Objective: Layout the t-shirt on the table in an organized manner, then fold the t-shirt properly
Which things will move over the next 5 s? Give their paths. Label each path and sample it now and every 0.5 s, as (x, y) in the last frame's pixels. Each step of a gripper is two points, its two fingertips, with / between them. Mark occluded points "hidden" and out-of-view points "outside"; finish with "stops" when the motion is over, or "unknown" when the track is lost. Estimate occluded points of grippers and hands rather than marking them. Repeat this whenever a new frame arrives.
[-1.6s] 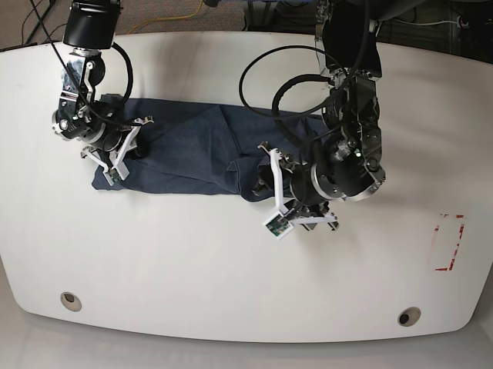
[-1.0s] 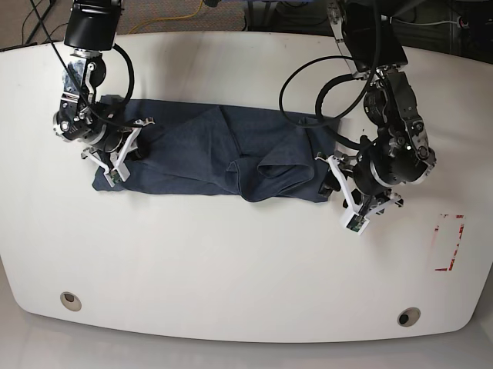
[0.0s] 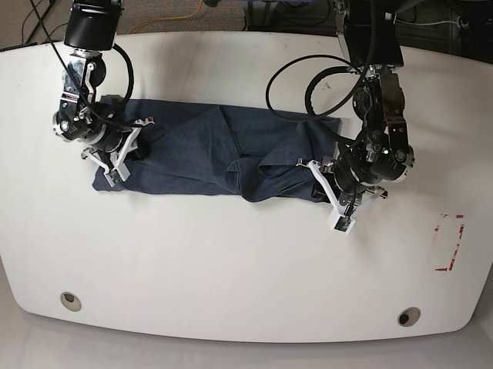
dark blue t-shirt: (216, 151) (216, 150) (215, 150) (216, 151) (217, 151) (218, 151) (220, 151) (224, 151) stops
robot's left gripper: (320, 202)/(314, 200) (285, 184)/(280, 181) (264, 185)/(260, 179) (320, 200)/(315, 196) (328, 184)/(323, 181) (326, 173)/(321, 170) (332, 173)/(327, 171) (336, 173)/(331, 171) stops
robot's right gripper: (145, 153)/(140, 155) (145, 153)/(140, 155) (145, 153)/(140, 155) (145, 153)/(140, 155) (145, 153)/(140, 155) (147, 154)/(141, 156) (133, 164)/(106, 172) (103, 169)/(69, 167) (115, 158)/(87, 152) (119, 152)/(93, 145) (135, 158)/(109, 152)

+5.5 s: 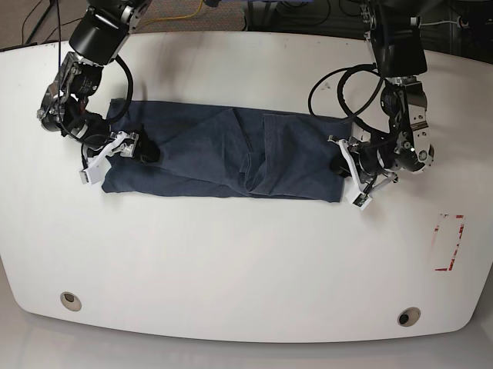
dark blue t-shirt: (226, 151) (227, 151) (229, 153) (244, 152) (259, 152) (262, 153) (262, 153) (261, 152) stops
robot's left gripper: (338, 172)/(334, 169) (338, 170)/(334, 168) (336, 170)/(332, 167) (321, 168)/(317, 165) (315, 169)/(311, 167) (312, 169)/(307, 166) (310, 169)/(305, 166) (309, 168)/(305, 166) (310, 169)/(305, 166) (323, 178)/(308, 171) (398, 211)/(380, 207)
robot's right gripper: (154, 160)/(127, 157) (143, 154)/(139, 154) (136, 161)/(132, 161) (180, 161)/(176, 163) (241, 157)/(237, 160) (259, 171)/(255, 174) (266, 169)/(259, 175) (272, 173)/(265, 179) (277, 165)/(255, 183) (253, 165)/(232, 182) (250, 153)/(230, 170)

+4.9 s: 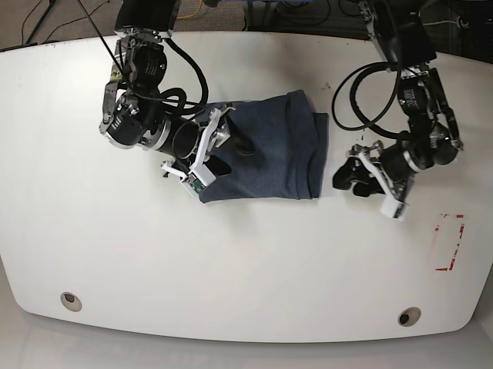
dark blue t-shirt: (260, 148) (260, 148) (260, 148) (260, 148) (260, 148) (259, 145) (265, 125) (268, 120) (270, 119) (270, 119) (272, 128)
robot's left gripper: (366, 200)/(348, 195) (481, 214)/(464, 213) (407, 203)/(389, 195) (324, 185)/(319, 182) (304, 161)/(300, 158) (318, 160)/(313, 157) (302, 187)/(298, 183) (295, 211)/(291, 207) (298, 148)/(295, 144) (304, 125)/(300, 121) (306, 157)/(303, 153)
robot's right gripper: (249, 153)/(229, 170) (259, 163)/(239, 180) (255, 182)/(235, 200) (222, 191)/(217, 195) (221, 189)/(216, 192) (214, 168)/(210, 171) (216, 130)/(211, 133) (223, 137)/(218, 141) (220, 143)/(216, 147) (218, 141)/(213, 144) (220, 130)/(216, 133)

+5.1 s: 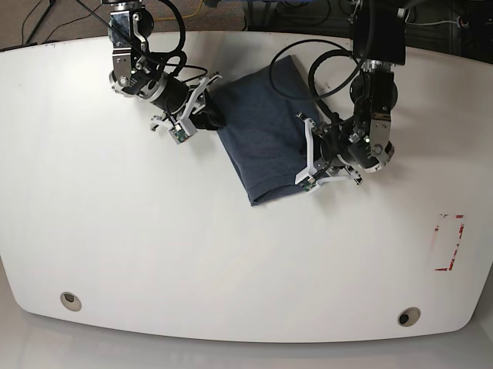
dark blue t-shirt: (272, 130) (275, 142) (275, 142) (275, 142) (275, 143) (278, 142) (297, 138) (344, 130) (399, 123) (443, 122) (467, 123)
robot's left gripper: (306, 163)/(303, 159) (310, 198)/(306, 194) (320, 237)/(315, 233) (275, 207)/(271, 203) (249, 187)/(244, 184) (254, 161)/(250, 157) (279, 151)/(275, 148) (333, 144)/(329, 140) (386, 140)/(382, 136) (430, 141)/(426, 137) (451, 152)/(447, 149)
robot's right gripper: (221, 126)/(216, 129) (221, 119)/(217, 122) (201, 138)/(195, 141) (153, 161)/(148, 163) (141, 160)/(135, 163) stops

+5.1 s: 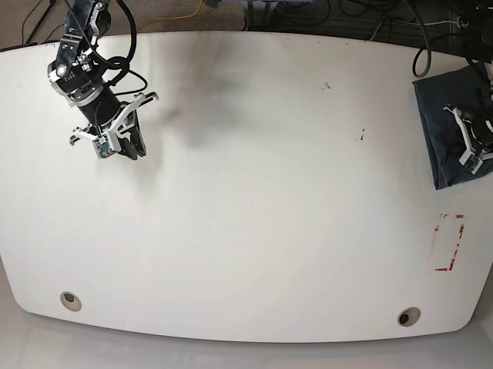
dark blue t-shirt: (471, 123) (471, 123) (471, 123) (474, 123) (481, 124) (487, 125) (489, 125) stops
robot's left gripper: (457, 159)/(454, 156) (469, 193)/(465, 190) (461, 167)/(457, 164) (446, 122)/(441, 119) (457, 117)/(453, 115) (475, 112)/(471, 111) (478, 136)/(474, 134) (480, 187)/(475, 184) (422, 197)/(417, 194) (405, 180)/(399, 179) (396, 132)/(391, 131)
robot's right gripper: (141, 157)/(135, 160) (141, 157)/(135, 160) (141, 157)/(135, 160) (142, 157)/(136, 160) (142, 158)/(136, 161) (142, 157)/(136, 160) (143, 157)/(137, 159) (143, 160)/(137, 163) (141, 165)/(135, 168) (150, 144)/(144, 146) (147, 110)/(142, 112)

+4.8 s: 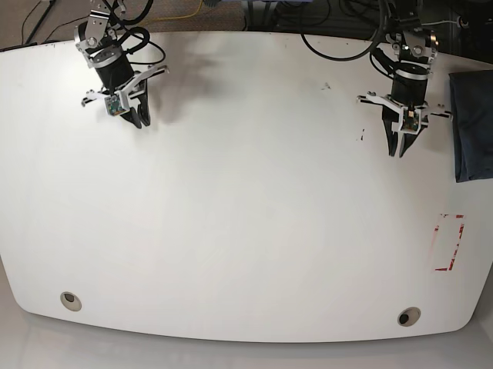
robot's left gripper: (400, 153)/(394, 152) (391, 105)/(385, 104) (386, 59)/(380, 58) (381, 19)/(376, 18) outside outside (360, 1)/(360, 0) (347, 3)/(347, 3) (336, 1)/(335, 1) (348, 7)/(339, 5) (347, 18)/(338, 17)
robot's right gripper: (146, 123)/(141, 125) (149, 87)/(143, 89) (158, 38)/(152, 40) (161, 3)/(155, 5) outside outside outside outside outside (194, 3)/(189, 3) (189, 7)/(185, 7)

